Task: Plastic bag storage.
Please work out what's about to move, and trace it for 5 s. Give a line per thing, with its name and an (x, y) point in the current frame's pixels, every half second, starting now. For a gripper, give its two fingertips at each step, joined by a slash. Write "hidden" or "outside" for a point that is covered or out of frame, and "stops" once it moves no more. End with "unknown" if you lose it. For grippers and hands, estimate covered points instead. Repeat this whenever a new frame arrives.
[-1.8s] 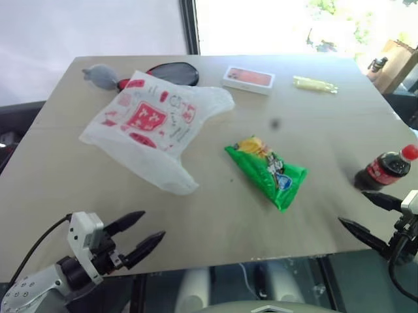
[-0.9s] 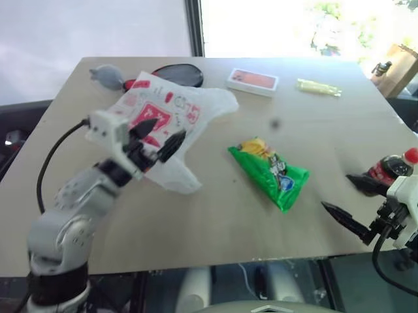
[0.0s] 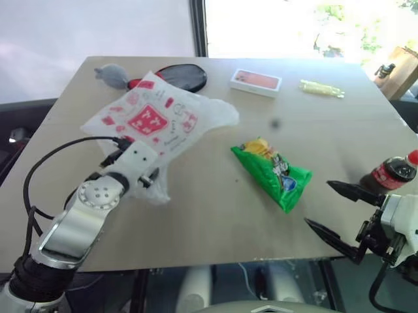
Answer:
white plastic bag with red print: (155, 127) (153, 127) (150, 127) (149, 127) (151, 126) (150, 126) (147, 127) (145, 127) (145, 126) (149, 123) (168, 120)
left gripper: (148, 150)/(158, 156) (144, 152)/(157, 159) (141, 155)/(156, 162) (134, 151)/(157, 163) (112, 127)/(139, 138) (116, 133)/(142, 143) (128, 148)/(151, 158) (131, 161)/(147, 168) (130, 163)/(137, 166) (138, 150)/(141, 152) (151, 125)/(155, 127)
right gripper: (304, 218)/(327, 181) (299, 217)/(321, 181) (293, 217)/(315, 180) (295, 217)/(317, 177) (289, 212)/(311, 172) (286, 210)/(308, 171) (284, 210)/(306, 172) (282, 209)/(305, 172) (281, 209)/(304, 171) (278, 206)/(301, 169) (270, 199)/(292, 164)

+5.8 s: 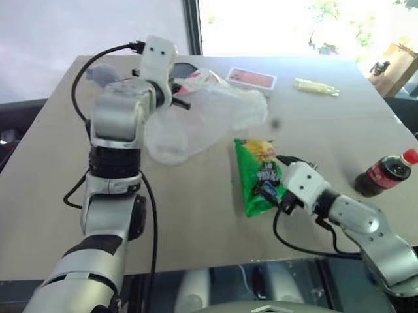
white plastic bag with red print: (198, 114) (204, 116) (203, 117) (207, 116) (216, 117) (207, 123) (216, 120) (218, 121) (222, 121) (220, 121) (217, 120)
green snack bag: (261, 176) (261, 175) (257, 172) (247, 161) (231, 153) (235, 132) (211, 122) (209, 124) stops
cola bottle with red cap: (386, 172) (386, 172) (386, 172) (386, 172) (386, 172) (386, 172) (386, 172) (386, 172) (386, 171) (385, 169) (356, 156)
left gripper: (173, 85)/(176, 87) (184, 91)/(187, 93) (184, 93)/(187, 95) (193, 90)/(196, 92) (210, 84)/(212, 86) (222, 103)/(223, 107) (226, 105)/(227, 108) (231, 106)/(232, 109) (237, 104)/(237, 107) (235, 104)/(236, 107) (233, 101)/(233, 104)
right gripper: (256, 188)/(276, 156) (264, 192)/(279, 161) (269, 194)/(280, 169) (263, 168)/(267, 164) (247, 155)/(250, 152) (239, 126)/(242, 121) (217, 112)/(227, 99) (297, 117)/(321, 99) (384, 131)/(409, 122) (371, 171)/(394, 158) (340, 155)/(360, 147)

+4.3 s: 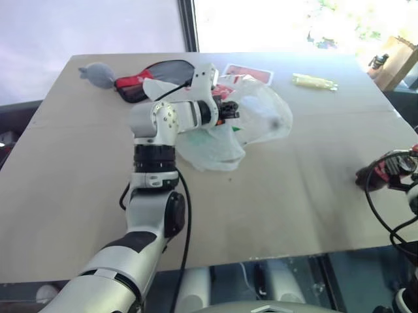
white plastic bag with red print: (221, 121) (219, 121) (210, 117) (211, 115) (208, 113) (215, 110) (232, 114) (237, 117) (235, 117) (231, 114) (231, 114)
green snack bag: (209, 125) (208, 124) (204, 122) (200, 121) (200, 120) (202, 120) (204, 122) stops
cola bottle with red cap: (386, 170) (383, 168) (278, 123) (227, 113) (224, 111) (228, 116) (234, 120) stops
left gripper: (237, 104)/(238, 108) (233, 103)/(233, 107) (236, 93)/(236, 96) (230, 83)/(230, 87) (224, 87)/(224, 91) (228, 89)/(229, 92) (236, 84)/(251, 89) (230, 84)/(251, 88) (227, 83)/(248, 87) (208, 77)/(226, 81) (176, 133)/(185, 151)
right gripper: (373, 174)/(398, 158) (367, 167)/(388, 158) (263, 124)/(282, 115) (216, 110)/(233, 102) (225, 95)/(244, 84) (225, 131)/(249, 105) (227, 146)/(248, 121) (249, 146)/(273, 111) (271, 133)/(299, 122) (284, 124)/(294, 123) (282, 123)/(287, 122)

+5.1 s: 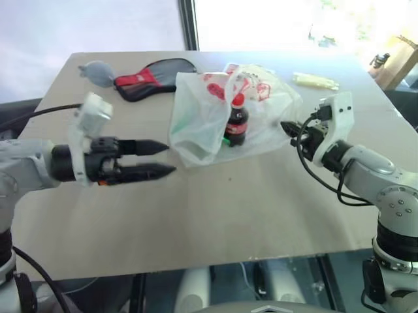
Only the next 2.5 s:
white plastic bag with red print: (231, 114) (233, 113) (235, 107) (251, 64) (252, 108) (259, 149)
green snack bag: (205, 123) (205, 122) (209, 115) (230, 81) (237, 116) (234, 140)
cola bottle with red cap: (236, 121) (236, 121) (242, 116) (269, 91) (269, 116) (260, 139)
left gripper: (169, 147)/(176, 169) (206, 149)/(212, 173) (220, 165)/(224, 171) outside (199, 104)/(201, 106) (181, 158)/(187, 164)
right gripper: (281, 123)/(285, 122) (283, 122)/(287, 122) (284, 121)/(289, 121) outside (330, 110)/(335, 106) (316, 193)/(327, 184)

